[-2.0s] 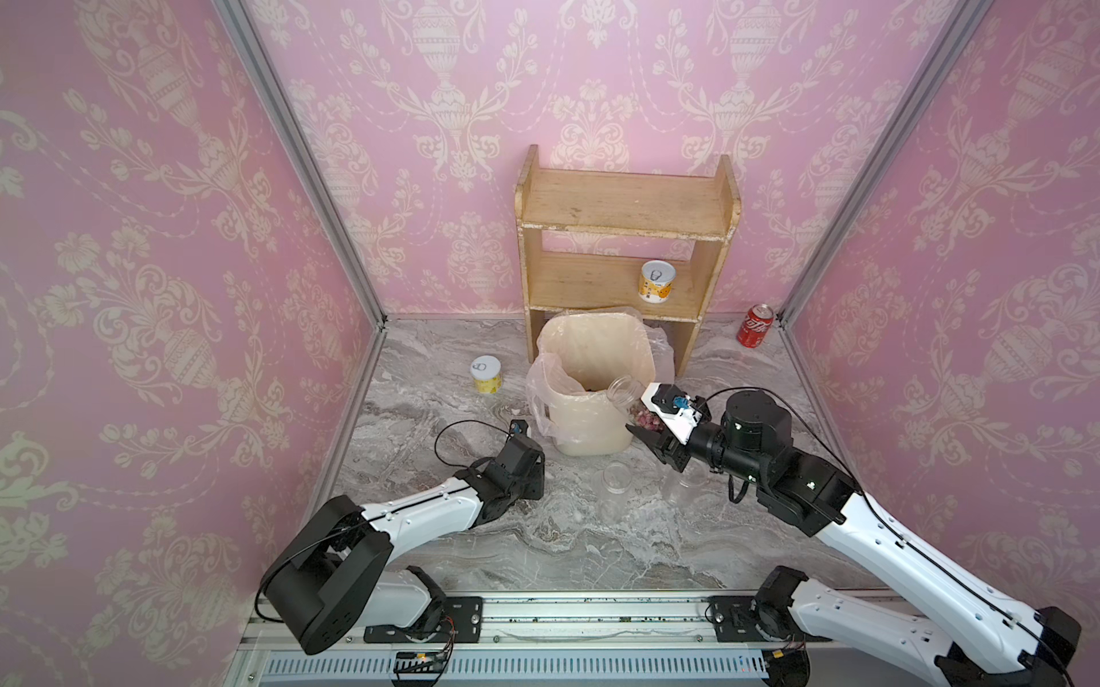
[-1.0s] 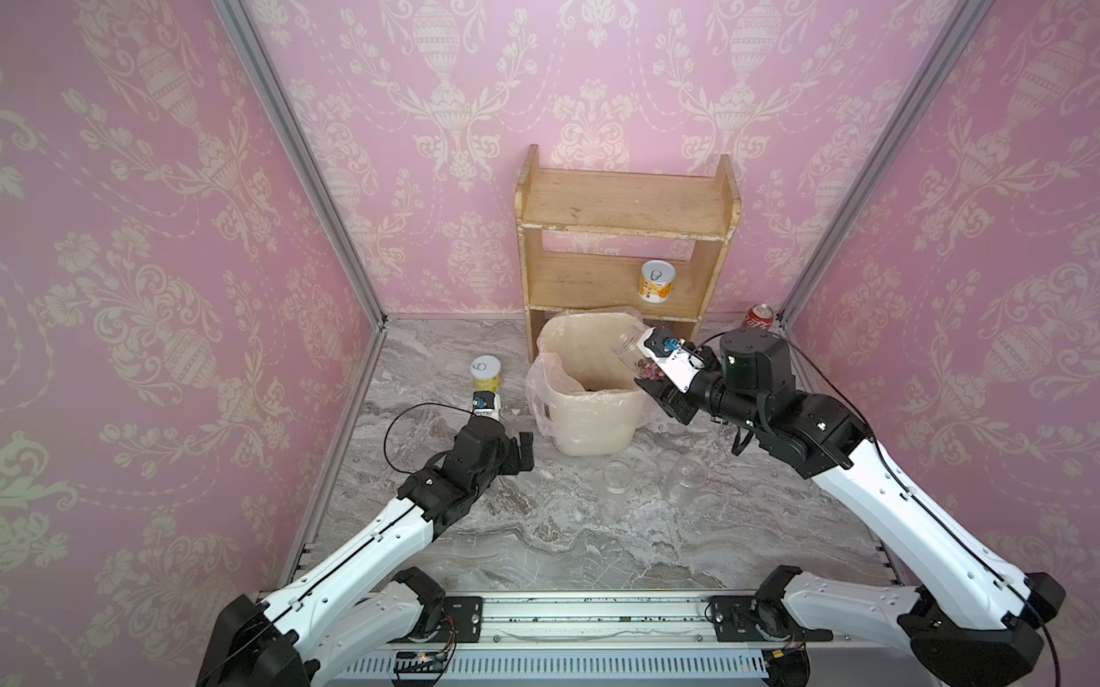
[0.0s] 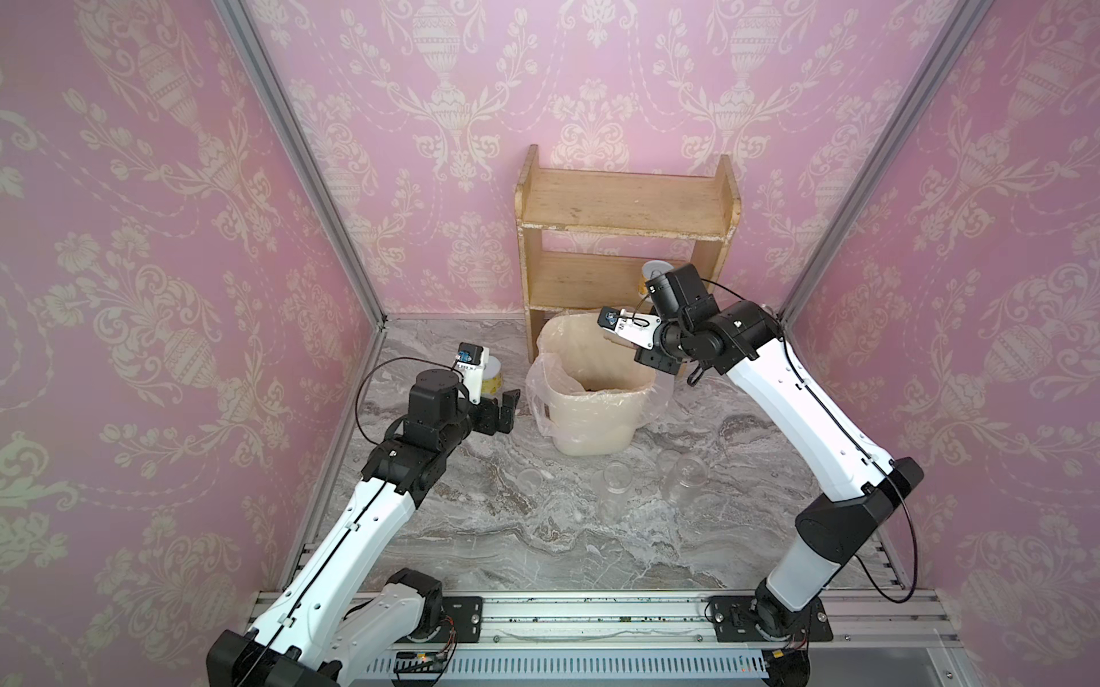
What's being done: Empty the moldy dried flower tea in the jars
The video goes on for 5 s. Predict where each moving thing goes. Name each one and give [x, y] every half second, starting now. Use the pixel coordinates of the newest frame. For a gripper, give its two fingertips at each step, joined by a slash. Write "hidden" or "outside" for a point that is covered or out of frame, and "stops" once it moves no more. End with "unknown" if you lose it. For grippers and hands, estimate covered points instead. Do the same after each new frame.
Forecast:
clear plastic jar: [629, 337] [627, 344] [624, 351] [622, 359] [621, 366] [622, 368] [619, 369] [614, 375] [615, 369] [614, 363] [622, 348]
robot's left gripper: [474, 381]/[519, 393] [470, 388]/[515, 401] [470, 386]/[515, 400] [470, 385]/[515, 399] [470, 385]/[515, 399] [470, 385]/[515, 399] [470, 386]/[515, 400] [469, 386]/[515, 400] [468, 386]/[514, 400] [469, 385]/[514, 399] [494, 336]/[533, 338]
robot's right gripper: [642, 352]/[651, 325] [647, 349]/[651, 321] [650, 348]/[649, 320] [652, 344]/[645, 317] [655, 343]/[643, 319] [657, 341]/[643, 317] [653, 343]/[638, 320] [646, 356]/[631, 335] [647, 342]/[632, 319] [642, 346]/[630, 322] [637, 348]/[644, 319]

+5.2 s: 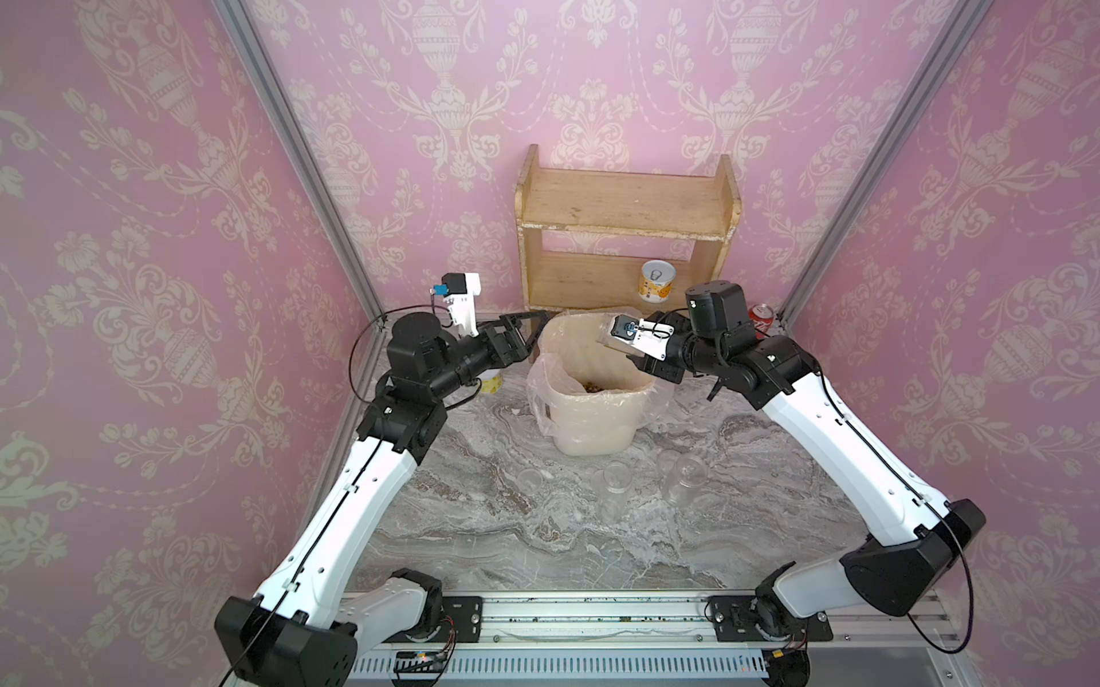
clear plastic jar: [626, 342] [625, 346] [622, 349] [619, 350] [619, 345] [624, 330] [631, 321] stops
robot's left gripper: [519, 323]/[546, 316] [592, 321]/[598, 308] [599, 338]/[608, 326] [609, 343]/[613, 337] [615, 338]/[616, 337] [612, 321]/[612, 320] [615, 305]/[615, 304] [616, 301]/[616, 300] [621, 307]/[622, 306] [621, 309]/[622, 306] [596, 323]/[608, 306]
robot's right gripper: [629, 355]/[638, 327] [622, 362]/[630, 333] [623, 365]/[630, 337] [623, 367]/[629, 338] [624, 366]/[631, 338] [651, 357]/[691, 315] [694, 298]/[701, 333] [682, 282]/[671, 322] [661, 283]/[653, 314] [656, 287]/[649, 309] [658, 287]/[659, 308]

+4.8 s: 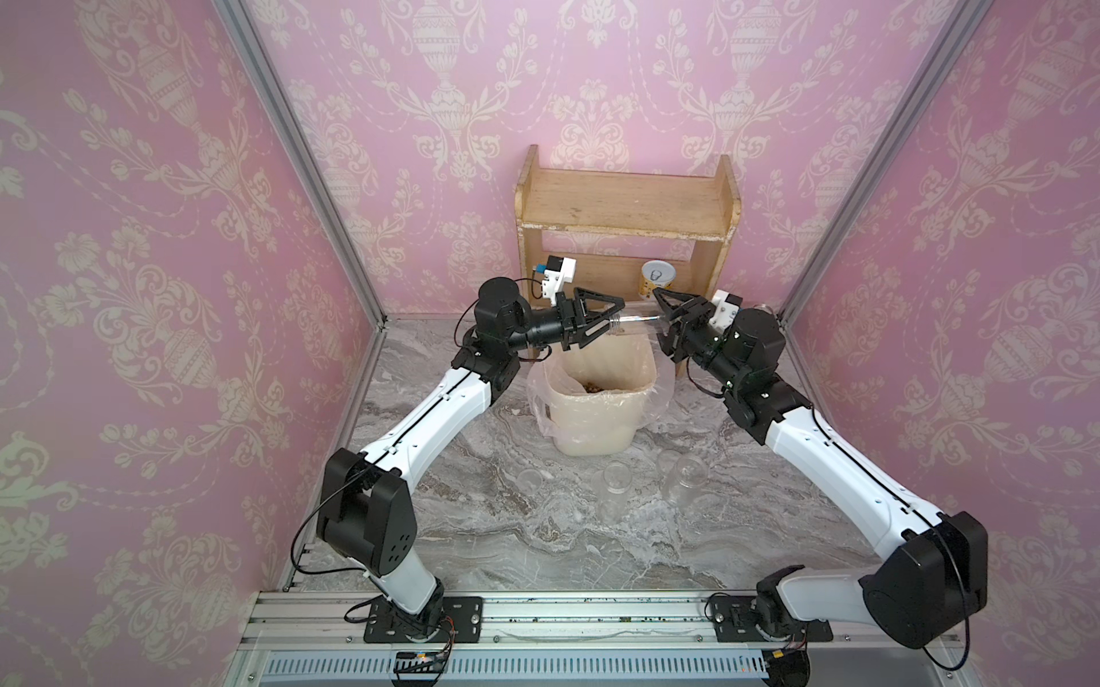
clear plastic jar: [636, 318] [632, 313] [621, 324] [611, 334] [608, 335] [617, 335] [607, 335] [607, 340] [607, 339] [625, 329] [620, 319]
robot's left gripper: [616, 317]/[622, 302] [565, 333]/[590, 324] [543, 342]/[575, 337] [535, 342]/[569, 338] [536, 342]/[569, 338] [535, 340]/[568, 336] [535, 339]/[568, 334] [536, 338]/[568, 333] [535, 340]/[567, 334] [536, 339]/[567, 332] [553, 326]/[569, 307]
robot's right gripper: [656, 289]/[652, 310] [645, 276]/[661, 290] [599, 315]/[624, 313] [603, 312]/[628, 310] [601, 312]/[627, 309] [605, 315]/[629, 314] [598, 312]/[623, 309] [595, 318]/[619, 315] [603, 315]/[628, 313] [614, 310]/[637, 314] [635, 289]/[643, 306]

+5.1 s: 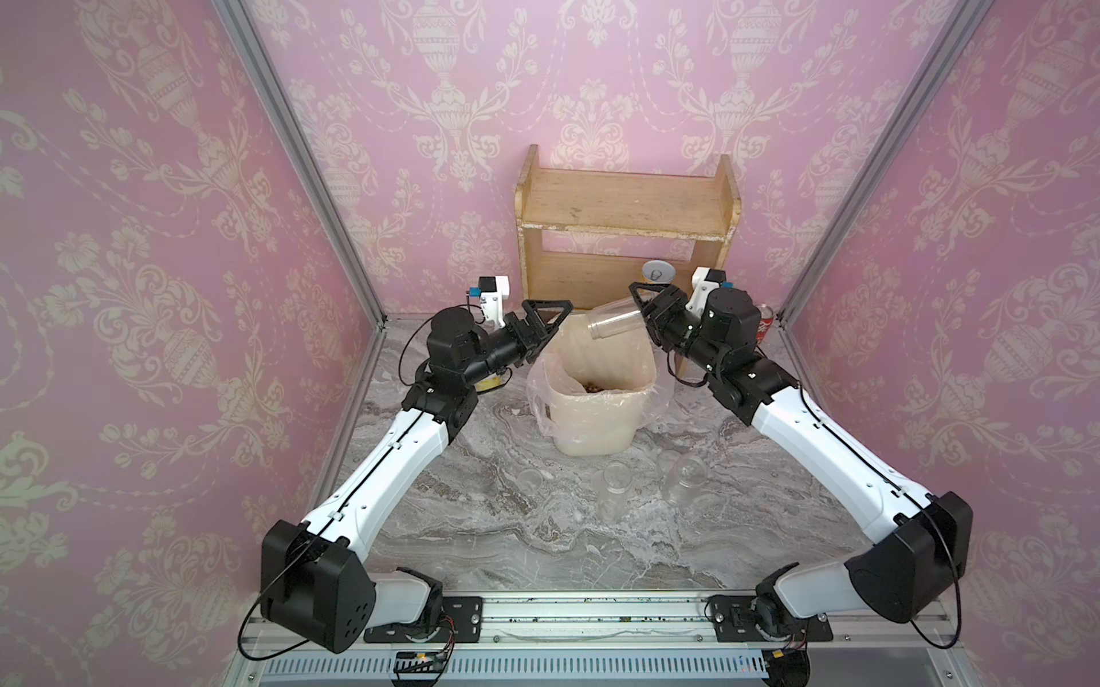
clear plastic jar: [619, 318] [607, 307] [598, 310] [595, 311] [594, 314] [578, 347] [538, 420] [526, 467] [527, 492] [531, 500] [530, 502]
robot's left gripper: [556, 326]/[570, 305] [573, 328]/[582, 302] [583, 323]/[589, 302] [586, 320]/[590, 305] [585, 326]/[591, 312] [559, 336]/[577, 333] [517, 413]/[542, 420] [507, 468]/[533, 479] [511, 490]/[536, 499] [517, 496]/[542, 506] [515, 499]/[540, 509]
robot's right gripper: [633, 285]/[640, 302] [623, 275]/[624, 295] [609, 282]/[609, 302] [609, 280]/[609, 300] [608, 273]/[609, 310] [648, 287]/[674, 312] [677, 324]/[723, 333] [696, 349]/[746, 355] [698, 362]/[748, 366] stops

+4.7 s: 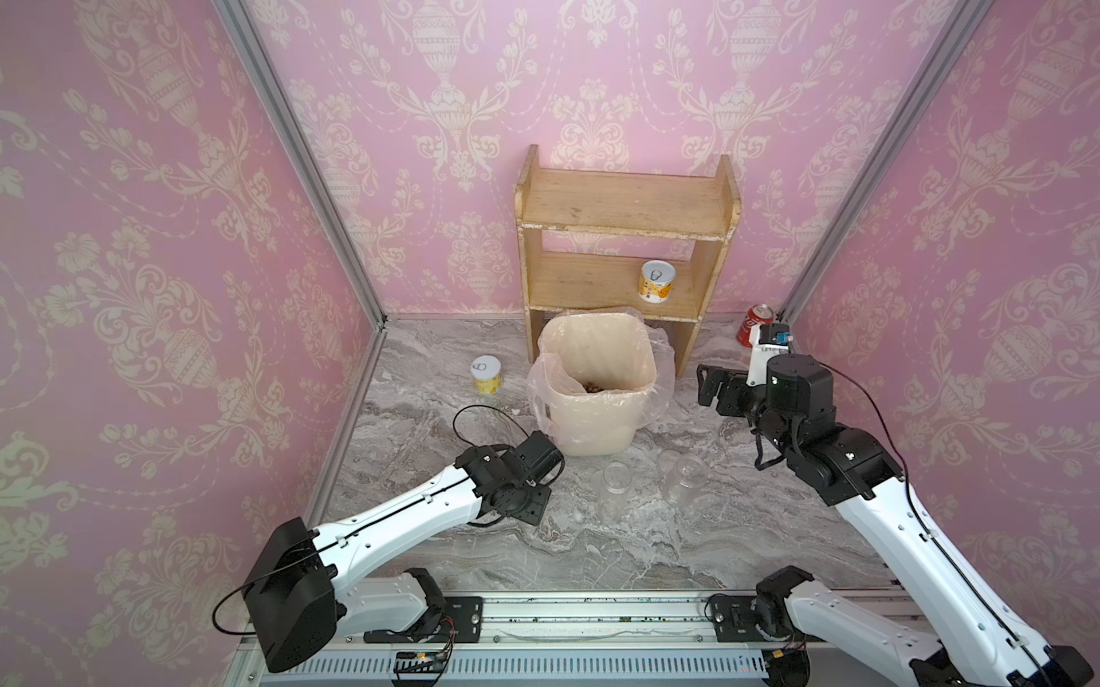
robot's left gripper: [515, 497]/[540, 507] [515, 497]/[540, 507] [516, 497]/[541, 507] [510, 496]/[546, 510] [509, 471]/[554, 487] [467, 409]/[521, 425] [377, 387]/[432, 375] [393, 416]/[438, 403] [400, 427]/[443, 415] [407, 417]/[451, 408] [412, 414]/[455, 407]
robot's right gripper: [699, 367]/[750, 372] [699, 368]/[749, 373] [698, 370]/[749, 374] [700, 369]/[750, 374] [690, 376]/[739, 373] [686, 385]/[733, 374] [743, 374]/[795, 386] [741, 408]/[785, 423] [724, 409]/[766, 419] [705, 403]/[745, 407] [696, 408]/[736, 408]

